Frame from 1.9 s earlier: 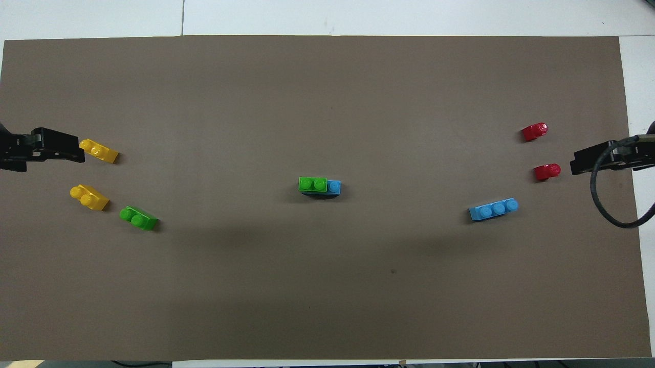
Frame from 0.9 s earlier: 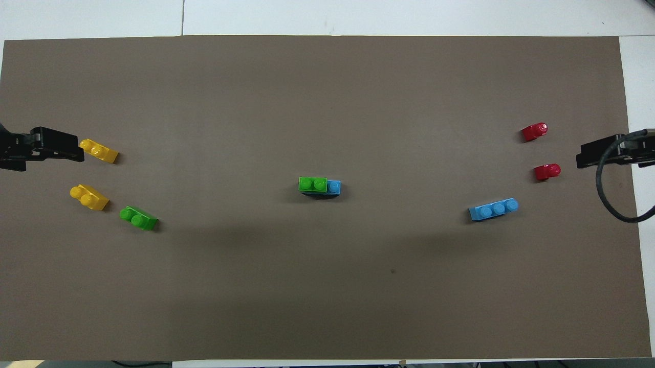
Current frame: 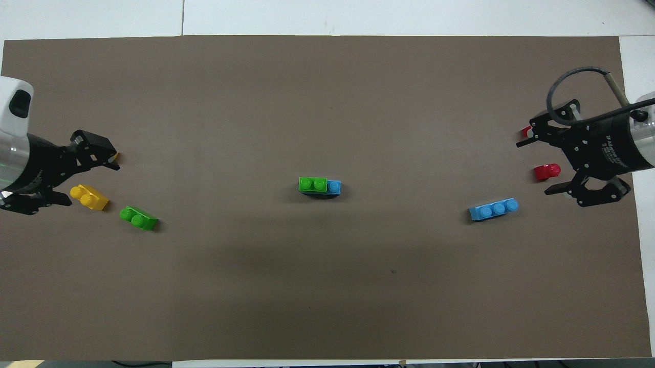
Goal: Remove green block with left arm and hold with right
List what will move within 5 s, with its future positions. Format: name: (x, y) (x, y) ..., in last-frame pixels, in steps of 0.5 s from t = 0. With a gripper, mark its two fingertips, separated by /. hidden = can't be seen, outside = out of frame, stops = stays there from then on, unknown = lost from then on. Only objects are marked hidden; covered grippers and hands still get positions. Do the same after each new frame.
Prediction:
robot's left gripper: (113, 165)/(69, 198) (153, 166)/(132, 215) (190, 169)/(183, 219) (245, 177)/(249, 222) (266, 167)/(274, 209) (284, 163)/(292, 203) (298, 168)/(306, 206) (304, 169)/(311, 205) (304, 169)/(311, 205) (304, 169)/(311, 205) (306, 176)/(309, 191)
robot's right gripper: (545, 188)/(519, 145) (482, 183)/(469, 139) (431, 179)/(426, 139) (377, 188)/(377, 151) (357, 199)/(358, 163) (344, 202)/(345, 166) (334, 204)/(337, 169) (331, 205)/(333, 172) (329, 196)/(329, 180) stops

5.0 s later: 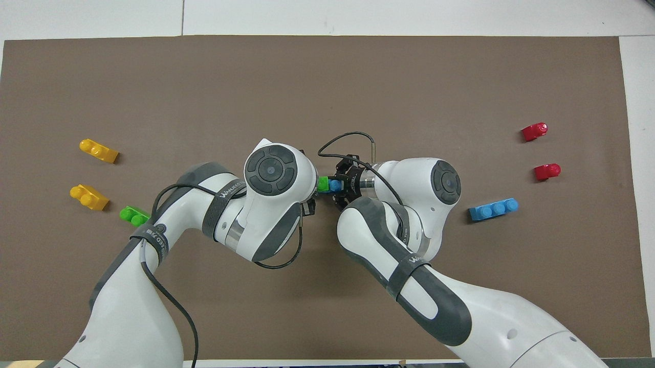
green block: (314, 183) (308, 181) (271, 174) (202, 172) (164, 175) (146, 172) (151, 172) stops
long blue block: (321, 186) (321, 186) (327, 182) (369, 153) (435, 152) (476, 161) (483, 163) stops
robot's left gripper: (306, 176)/(309, 190) (306, 176)/(308, 190) (265, 166)/(268, 182) (200, 158)/(195, 173) (156, 165)/(146, 178) (146, 159)/(137, 171) (149, 157)/(141, 168) (153, 160)/(145, 170) (154, 159)/(144, 170) (156, 147)/(132, 174) (131, 131)/(102, 160)
robot's right gripper: (330, 192)/(331, 179) (330, 192)/(331, 179) (331, 191)/(331, 178) (364, 163)/(364, 149) (448, 155)/(446, 142) (488, 165)/(485, 152) (491, 167)/(488, 154) (491, 167)/(488, 153) (496, 173)/(490, 140) (514, 167)/(502, 129) (550, 156)/(521, 123)

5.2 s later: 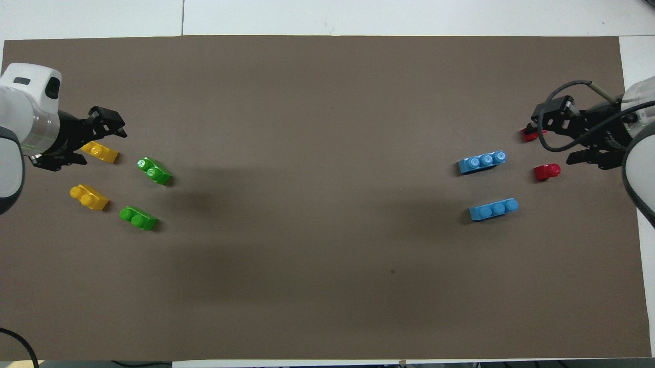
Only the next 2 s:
robot's left gripper: (119, 132)/(81, 157) (89, 158)/(38, 171) (84, 182)/(29, 192) (78, 174)/(23, 180) (74, 171)/(18, 177)
robot's right gripper: (570, 158)/(530, 131) (618, 170)/(563, 161) (642, 174)/(583, 173) (648, 173)/(588, 172) (649, 169)/(589, 169)

